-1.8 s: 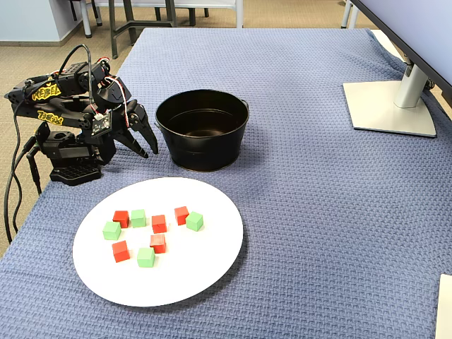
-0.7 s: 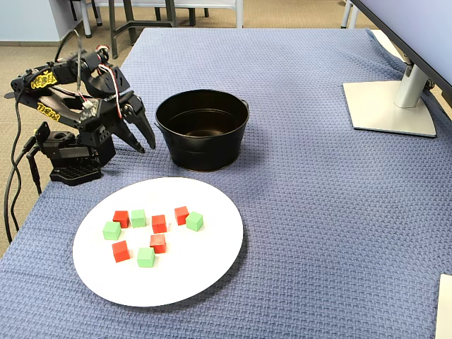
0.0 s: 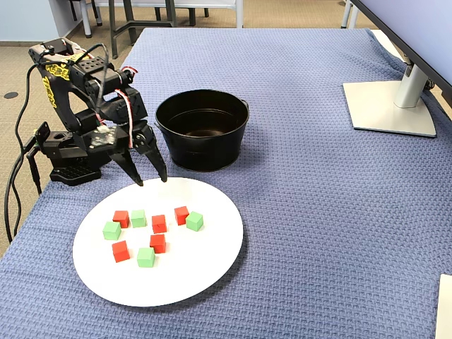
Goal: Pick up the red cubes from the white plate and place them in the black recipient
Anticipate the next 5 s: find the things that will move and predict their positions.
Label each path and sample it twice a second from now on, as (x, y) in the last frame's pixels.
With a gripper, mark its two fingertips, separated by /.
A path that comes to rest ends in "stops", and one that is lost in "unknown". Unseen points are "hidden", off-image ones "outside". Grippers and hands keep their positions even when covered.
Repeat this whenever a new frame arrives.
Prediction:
red cube: (159, 224) (159, 224) (160, 224) (160, 223) (159, 224) (159, 224) (159, 225) (159, 226) (159, 224) (157, 213) (155, 202)
red cube: (182, 215) (182, 215) (183, 215) (183, 215) (181, 215) (180, 216) (181, 220) (183, 225) stops
gripper: (147, 188)/(158, 186) (150, 202)/(163, 198) (154, 215)/(168, 212) (155, 220)/(169, 217) (149, 213)/(163, 211) (151, 216)/(164, 214) (156, 225)/(169, 223) (154, 228)/(167, 226) (152, 232)/(165, 230) (151, 232)/(154, 232) (152, 211)/(154, 211)

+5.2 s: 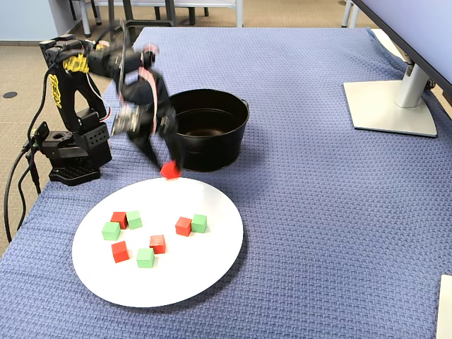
red cube: (170, 170) (201, 107) (195, 109) (198, 123) (202, 137) stops
gripper: (166, 181)/(169, 180) (200, 110)/(203, 109) (194, 112)/(196, 110) (197, 114)/(214, 105) (170, 192)/(187, 190) (165, 226)/(180, 229) (168, 237)/(181, 241) (169, 243)/(180, 246) (172, 241)/(185, 243) (175, 235)/(187, 237) (174, 232)/(181, 234)

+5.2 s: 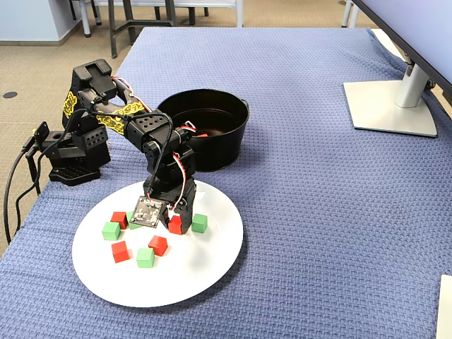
red cube: (176, 225) (182, 184) (205, 102) (206, 135) stops
red cube: (158, 246) (158, 246) (158, 246) (158, 246) (158, 246) (158, 246) (158, 246) (156, 246) (174, 194) (202, 137) (204, 138)
gripper: (174, 232)/(177, 232) (180, 196)/(182, 196) (205, 110)/(208, 109) (203, 128)/(221, 123) (167, 209)/(182, 209) (152, 234)/(166, 236) (151, 244)/(163, 247) (154, 250)/(157, 251) (170, 206)/(172, 206) (200, 110)/(203, 109) (189, 135)/(204, 128)

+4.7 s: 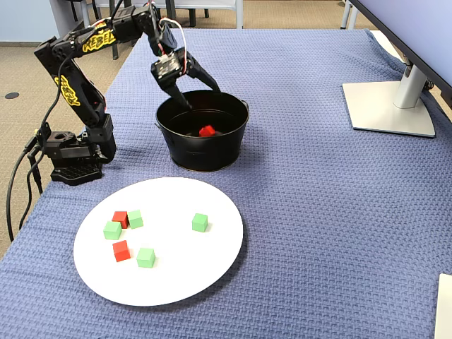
red cube: (207, 132) (202, 141) (202, 141) (202, 141) (202, 141) (202, 141) (202, 141) (202, 141) (202, 141) hidden hidden
red cube: (121, 251) (121, 251) (121, 251) (120, 252) (119, 253) (117, 254) (136, 223) (169, 170) (195, 129) (194, 136) (194, 136)
gripper: (197, 109)/(214, 100) (165, 173)/(175, 170) (134, 225)/(155, 217) (118, 245)/(140, 237) (113, 255)/(135, 246) (112, 266)/(128, 260) (113, 267)/(116, 266) (154, 206)/(157, 205) (198, 125)/(200, 123) (191, 126)/(211, 115) (146, 188)/(152, 187)

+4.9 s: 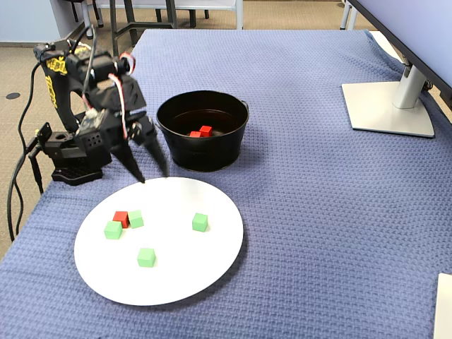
red cube: (119, 220) (119, 220) (119, 220) (119, 220) (119, 220) (119, 220) (118, 220) (130, 193) (161, 147) (191, 118) (186, 137)
gripper: (149, 184)/(162, 180) (142, 185)/(142, 185) (136, 186)/(145, 185) (123, 193)/(132, 193) (116, 209)/(129, 208) (114, 220)/(130, 219) (112, 221)/(124, 221) (112, 221)/(115, 221) (160, 141)/(163, 140) (190, 102)/(207, 91) (156, 141)/(159, 140)

